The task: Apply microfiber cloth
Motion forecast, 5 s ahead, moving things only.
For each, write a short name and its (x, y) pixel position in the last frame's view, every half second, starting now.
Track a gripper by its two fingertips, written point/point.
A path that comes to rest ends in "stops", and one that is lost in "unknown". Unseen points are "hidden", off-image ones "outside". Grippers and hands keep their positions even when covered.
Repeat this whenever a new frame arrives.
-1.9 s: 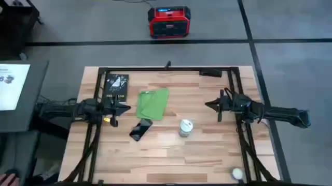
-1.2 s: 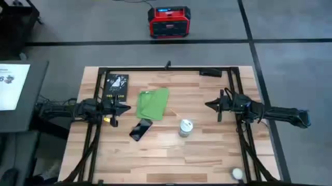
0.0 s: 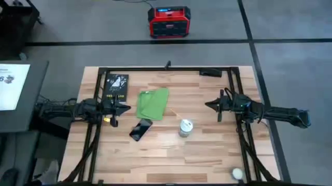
left gripper: (131, 107)/(131, 107) (130, 106)/(130, 105) (128, 104)/(128, 103) (130, 104)/(130, 103) (135, 106)/(135, 105) (133, 112)/(133, 110) (133, 122)/(134, 119) (132, 127)/(134, 123) stops
right gripper: (205, 103)/(205, 104) (205, 103)/(205, 104) (205, 103)/(205, 104) (205, 103)/(205, 104) (205, 103)/(205, 104) (205, 103)/(205, 104) (205, 103)/(205, 104) (205, 103)/(205, 104) (205, 104)/(205, 105) (202, 109)/(202, 111) (194, 128)/(194, 129)

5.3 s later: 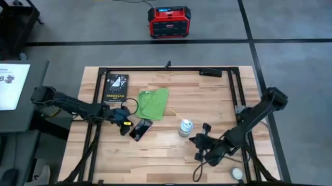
spray can with straw: (185, 128) (185, 128) (185, 128) (186, 121) (187, 116) stops
left gripper: (131, 128)/(134, 123) (134, 130)/(136, 126) (136, 131)/(137, 128) stops
right gripper: (189, 138)/(189, 139) (185, 141)/(184, 142) (184, 139)/(183, 140) (185, 129)/(184, 130) (188, 126)/(187, 126) (178, 135)/(178, 136) (170, 136)/(170, 137) (165, 138)/(165, 139) (158, 137)/(157, 138) (151, 133)/(151, 135) (148, 130)/(148, 132)

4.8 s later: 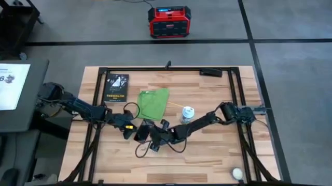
black smartphone: (144, 131) (144, 131) (143, 131) (143, 131) (142, 130) (143, 131) (142, 132) (142, 130) (141, 128) (141, 126) (141, 122)
right gripper: (149, 131)/(148, 133) (147, 129)/(146, 131) (148, 131)/(148, 133) (146, 130)/(145, 132) (145, 132)/(144, 133) (145, 133)/(144, 135) (145, 134)/(145, 136) (147, 134)/(146, 136) (149, 134)/(149, 136) (153, 135)/(152, 136) (173, 138)/(172, 139)

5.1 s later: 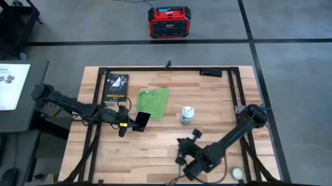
black smartphone: (141, 121) (141, 110) (141, 107) (141, 105) (141, 103) (141, 101) (142, 95) (148, 92) (151, 89) (150, 88) (148, 89)
left gripper: (139, 126)/(139, 125) (139, 114)/(140, 113) (139, 111)/(140, 110) (139, 109)/(140, 108) (139, 107)/(140, 106) (139, 105)/(140, 104) (142, 100)/(142, 99) (147, 96)/(147, 95) (150, 94)/(150, 92) stops
right gripper: (177, 138)/(177, 139) (198, 135)/(197, 136) (201, 126)/(200, 126) (204, 117)/(203, 117) (211, 104)/(210, 105) (205, 97)/(205, 98) (196, 93)/(196, 95) (192, 94)/(192, 97) (186, 95)/(187, 100) (183, 96)/(184, 103) (183, 97)/(184, 104)

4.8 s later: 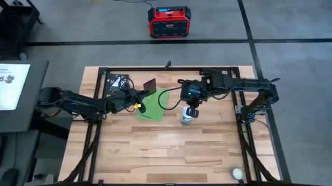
right gripper: (184, 97)/(184, 104) (183, 98)/(183, 105) (182, 99)/(182, 106) (182, 99)/(182, 104) (182, 98)/(182, 103) (182, 97)/(182, 101) (182, 94)/(182, 97) (182, 92)/(183, 97) (181, 95)/(182, 100) stops

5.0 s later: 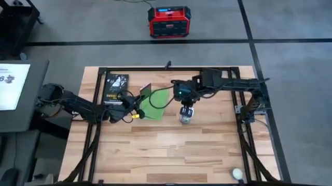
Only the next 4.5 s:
black smartphone: (145, 92) (145, 92) (145, 92) (145, 92) (145, 92) (145, 92) (145, 93) (148, 100) (145, 106) (139, 109)
left gripper: (145, 96)/(144, 95) (145, 96)/(144, 95) (145, 96)/(144, 95) (145, 96)/(144, 95) (145, 96)/(144, 95) (145, 96)/(144, 95) (145, 97)/(144, 96) (147, 104)/(146, 103) (143, 110)/(143, 109) (138, 113)/(138, 111)
right gripper: (179, 97)/(179, 101) (180, 97)/(180, 101) (181, 98)/(181, 101) (182, 98)/(182, 101) (183, 99)/(184, 101) (186, 97)/(187, 100) (193, 102)/(193, 105) (192, 128)/(191, 130) (174, 138)/(174, 139) (159, 131)/(158, 132)

